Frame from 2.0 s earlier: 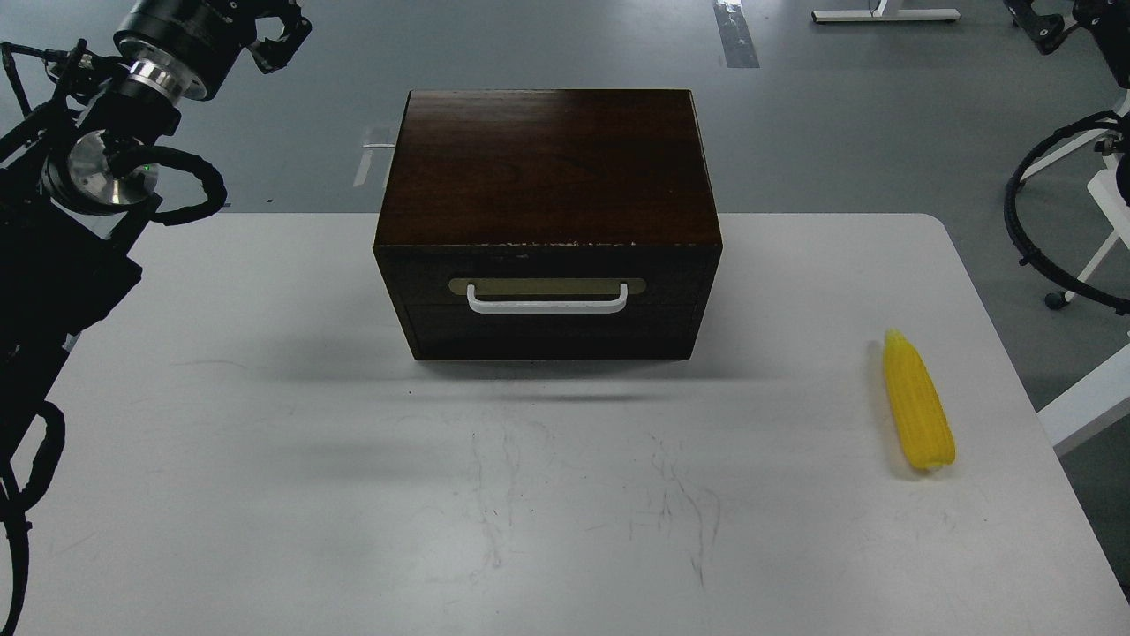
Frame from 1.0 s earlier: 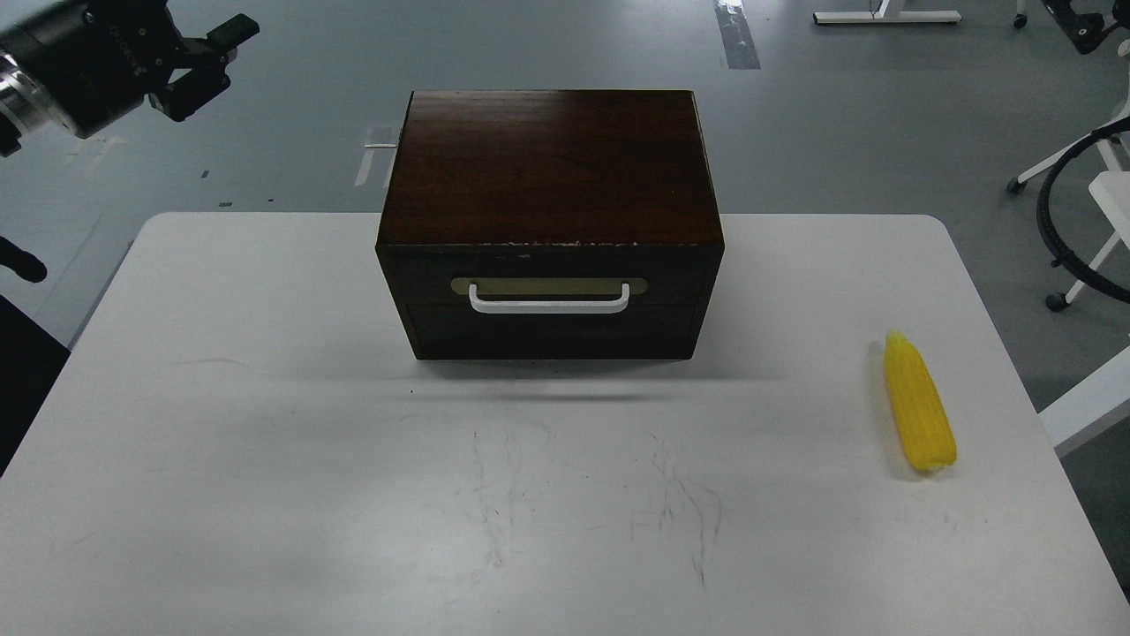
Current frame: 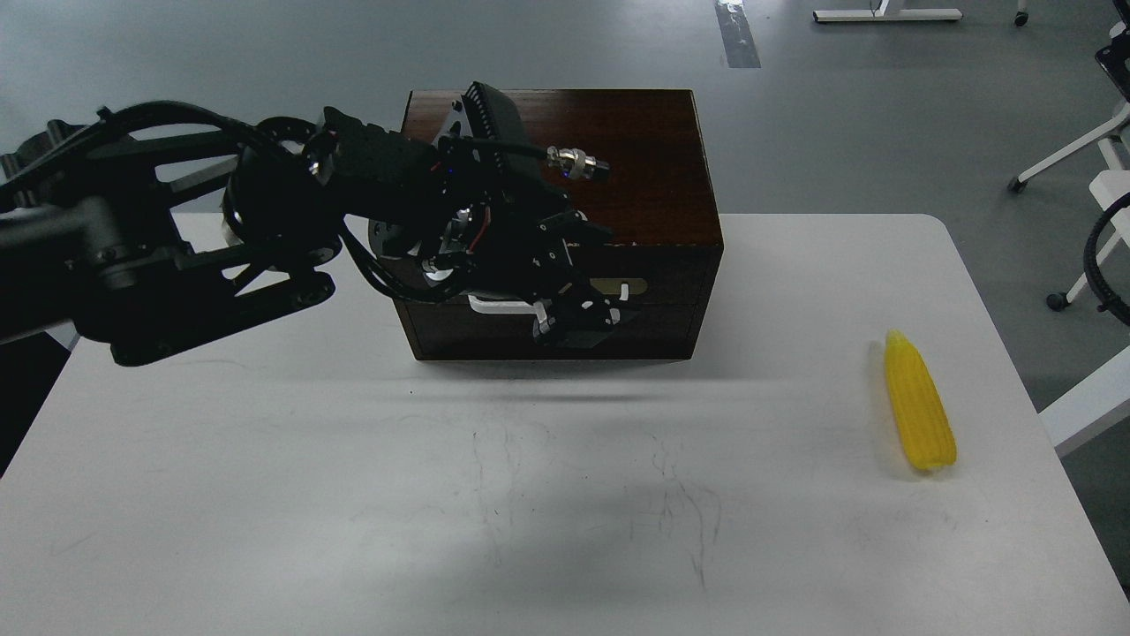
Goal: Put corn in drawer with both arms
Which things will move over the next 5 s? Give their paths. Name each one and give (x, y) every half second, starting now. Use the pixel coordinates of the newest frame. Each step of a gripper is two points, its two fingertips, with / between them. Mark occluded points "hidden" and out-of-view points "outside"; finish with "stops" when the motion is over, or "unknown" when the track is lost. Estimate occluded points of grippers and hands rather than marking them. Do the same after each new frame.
dark wooden drawer with white handle: (547, 297) (547, 297) (547, 297) (547, 298) (547, 298) (548, 302) (549, 309) (549, 318) stops
robot's left gripper: (636, 308)/(611, 240) (602, 356)/(586, 289) (574, 353)/(557, 290) (552, 361)/(537, 299) (558, 370)/(544, 307) (555, 394)/(545, 331) (575, 416)/(568, 344) (576, 443)/(573, 365) (574, 444)/(571, 366) (574, 449)/(571, 371) (573, 429)/(568, 349)
robot's right gripper: outside outside/(1128, 7) outside outside outside outside outside outside outside stops

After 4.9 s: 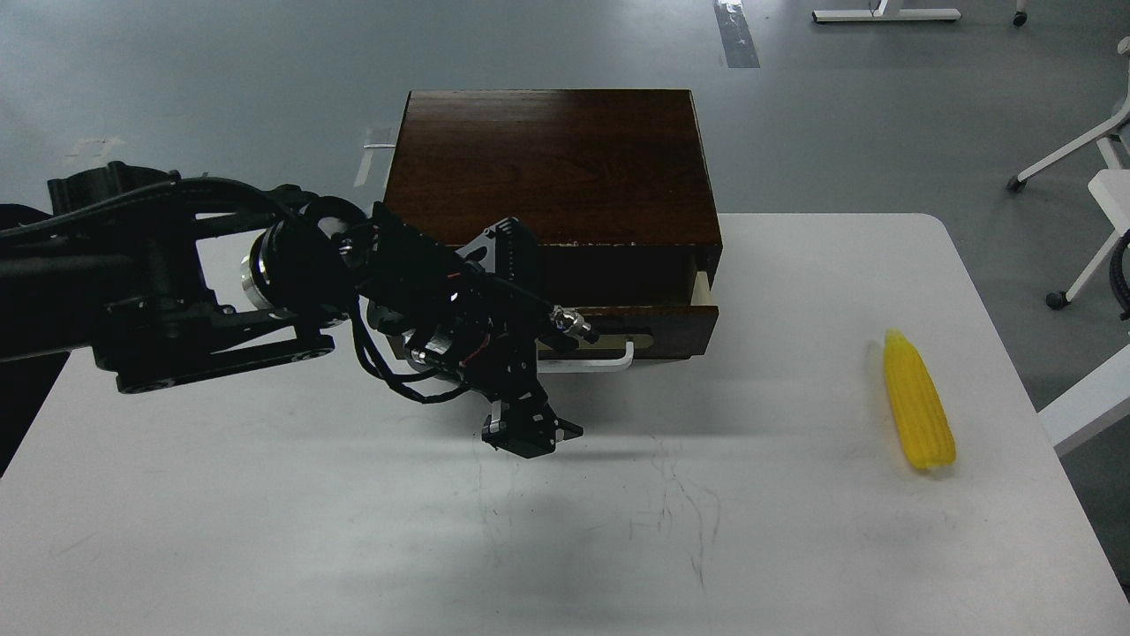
robot's left gripper: (573, 431)/(568, 351) (559, 428)/(551, 352) (565, 448)/(560, 370) (568, 449)/(564, 370) (570, 457)/(567, 377) (575, 477)/(575, 392) (644, 367)/(620, 282) outside outside outside outside
robot's right gripper: outside outside outside outside outside outside outside outside (972, 126)/(1029, 167) (938, 346)/(1006, 361) (892, 359)/(953, 373)

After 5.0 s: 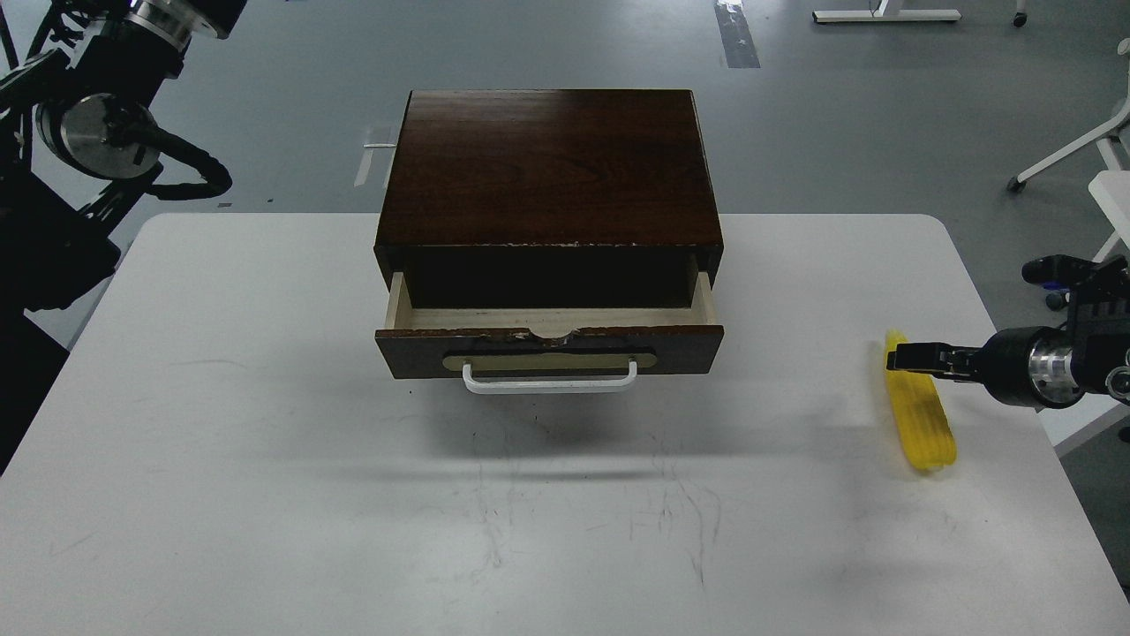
yellow corn cob: (918, 401) (855, 274) (792, 146) (665, 86) (573, 225) (576, 279) (570, 294) (558, 285) (553, 271) stops
robot's right gripper: (891, 359)/(952, 372) (889, 384)/(908, 387) (873, 256)/(876, 257) (645, 75)/(645, 75) (558, 223)/(558, 223) (566, 291)/(571, 270) (567, 321)/(579, 258) (552, 296)/(574, 212) (553, 67)/(624, 22) outside outside

